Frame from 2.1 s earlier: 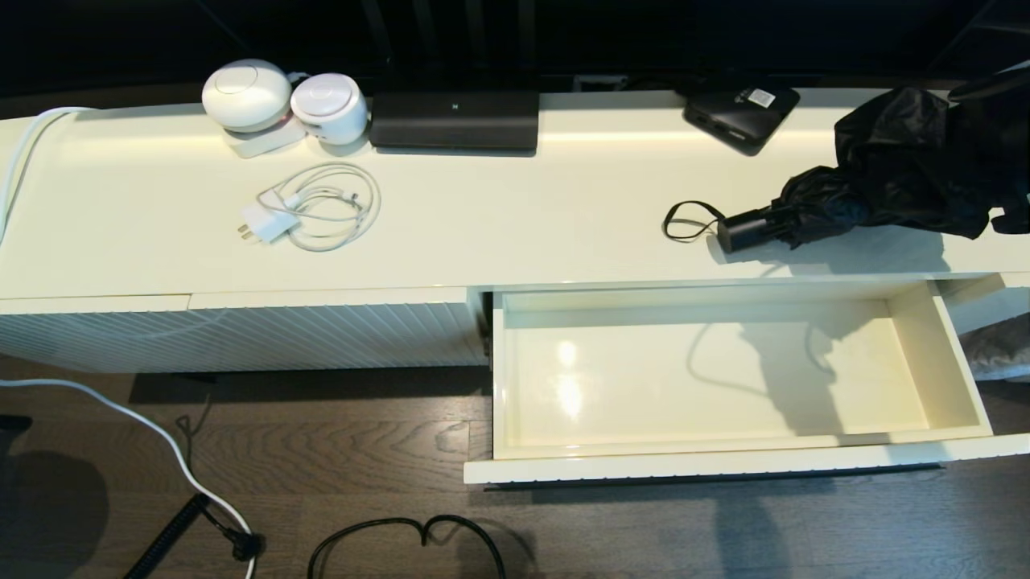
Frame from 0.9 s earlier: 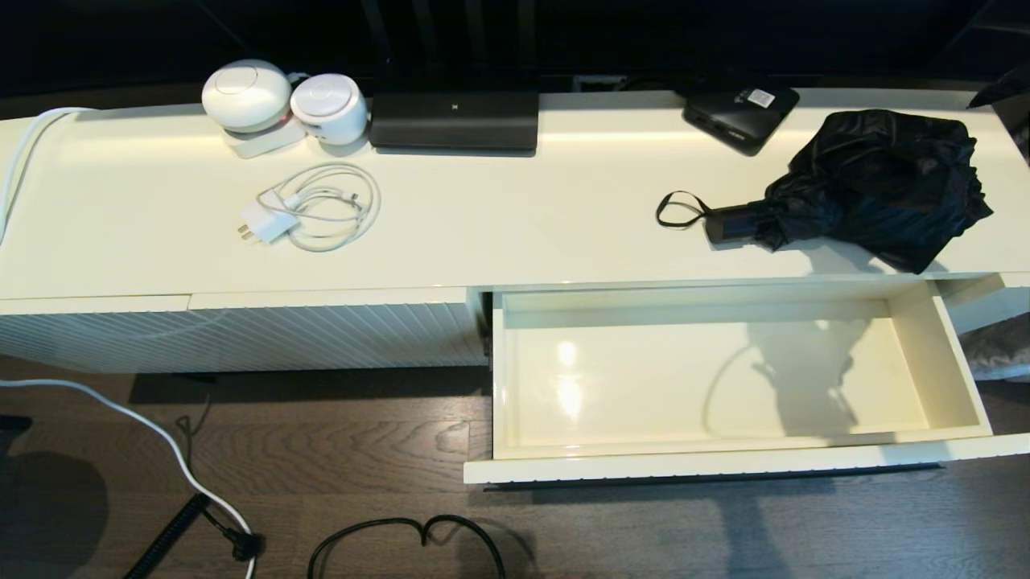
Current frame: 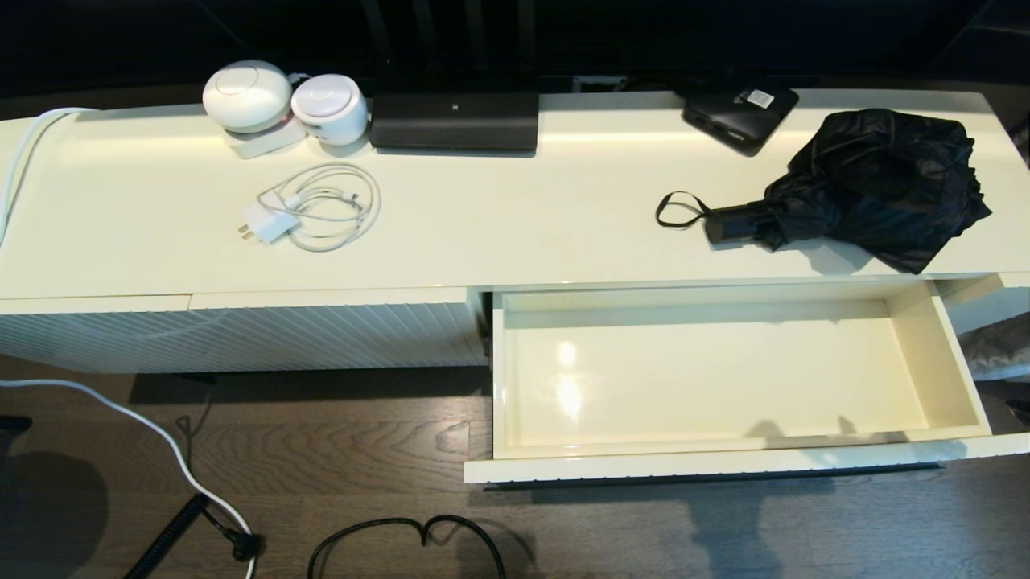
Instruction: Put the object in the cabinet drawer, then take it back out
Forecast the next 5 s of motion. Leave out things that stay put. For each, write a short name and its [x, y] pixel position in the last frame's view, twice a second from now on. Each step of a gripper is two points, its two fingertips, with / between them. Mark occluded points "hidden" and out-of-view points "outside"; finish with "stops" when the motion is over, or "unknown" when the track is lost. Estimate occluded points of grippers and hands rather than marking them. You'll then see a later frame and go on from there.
cream cabinet drawer: [727, 380] [727, 380] [727, 380] [727, 380] [727, 380] [727, 380] [727, 379] [726, 377] [724, 368] [723, 357] [723, 354]
robot's right gripper: [975, 426]/outside [996, 479]/[1006, 434] [922, 552]/[922, 549] [846, 577]/[846, 574] outside [766, 557]/[766, 554] [731, 503]/[731, 500] [734, 477]/[734, 475] [732, 474]/[732, 472] [724, 460]/[724, 457] [727, 440]/[727, 437]

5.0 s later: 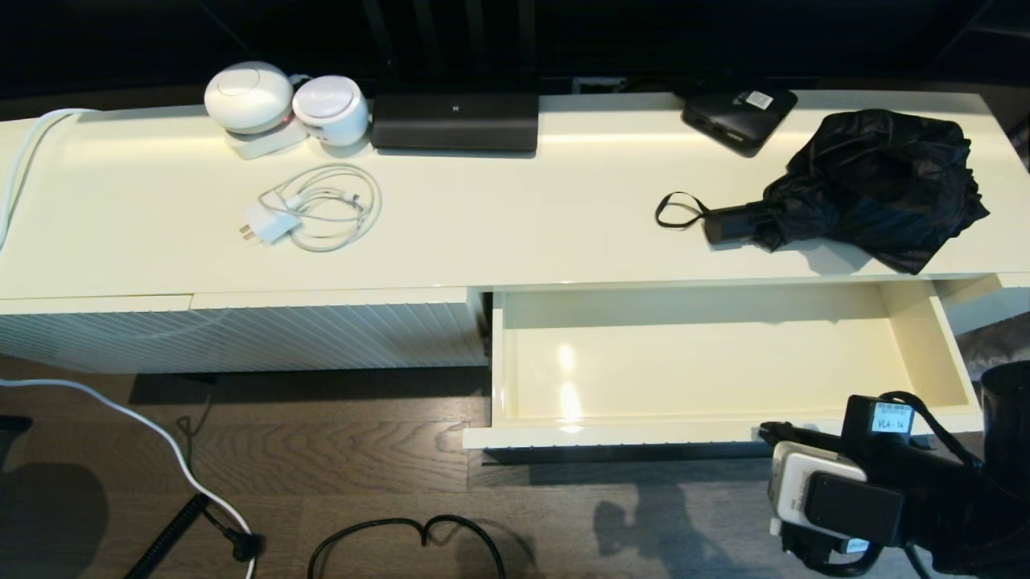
cream cabinet drawer: [723, 354] [724, 362] [724, 365] [724, 365] [724, 365] [724, 365] [721, 343] [718, 315] [715, 296] [712, 279] [710, 265]
robot's right gripper: [727, 440]/[727, 437] [751, 464]/[751, 462] [755, 523]/[755, 520] [738, 488]/[738, 485] [736, 464]/[736, 461] [732, 471]/[732, 468] [713, 438]/[713, 436] [705, 413]/[705, 411] [703, 385]/[704, 383] [695, 359]/[696, 357] [689, 339]/[690, 338]

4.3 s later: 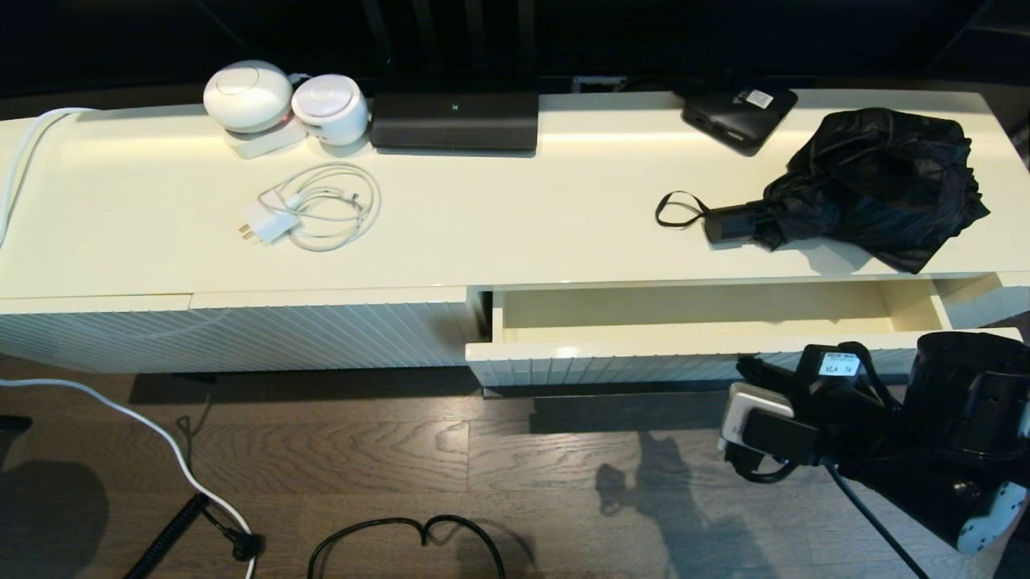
cream cabinet drawer: [713, 286] [711, 271] [709, 257] [706, 243] stops
robot's right gripper: [701, 373]/[701, 372] [692, 347]/[692, 345] [684, 331]/[684, 330] [675, 323]/[676, 322] [688, 317]/[689, 315] [800, 263]/[802, 261] outside outside outside outside outside

